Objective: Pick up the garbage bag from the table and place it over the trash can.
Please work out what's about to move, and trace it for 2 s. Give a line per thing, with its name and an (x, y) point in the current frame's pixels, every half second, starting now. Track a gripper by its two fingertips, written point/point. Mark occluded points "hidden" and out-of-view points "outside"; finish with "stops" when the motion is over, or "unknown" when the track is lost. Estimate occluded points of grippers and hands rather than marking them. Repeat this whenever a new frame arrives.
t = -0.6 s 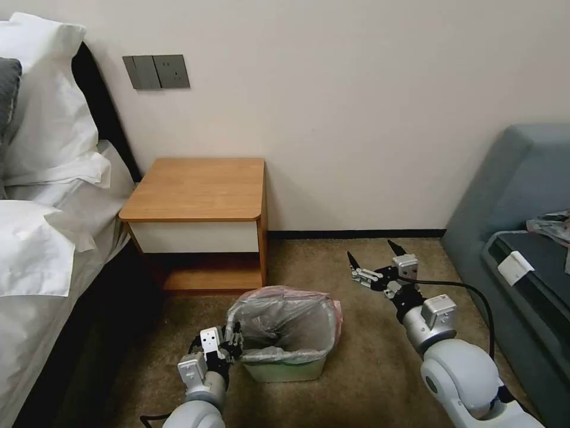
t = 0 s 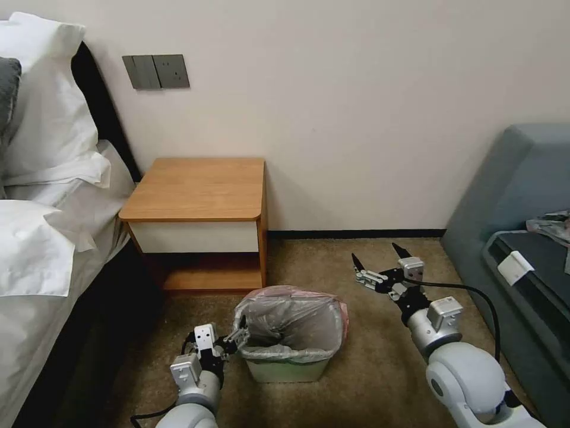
robot's left gripper: (208, 321)/(245, 313) (165, 295)/(209, 290) (158, 287)/(208, 286) (156, 293)/(207, 292) (156, 293)/(207, 292)
robot's right gripper: (395, 246)/(355, 255) (405, 265)/(362, 271) (435, 299)/(388, 299) (443, 303)/(393, 302) (443, 302)/(393, 302)

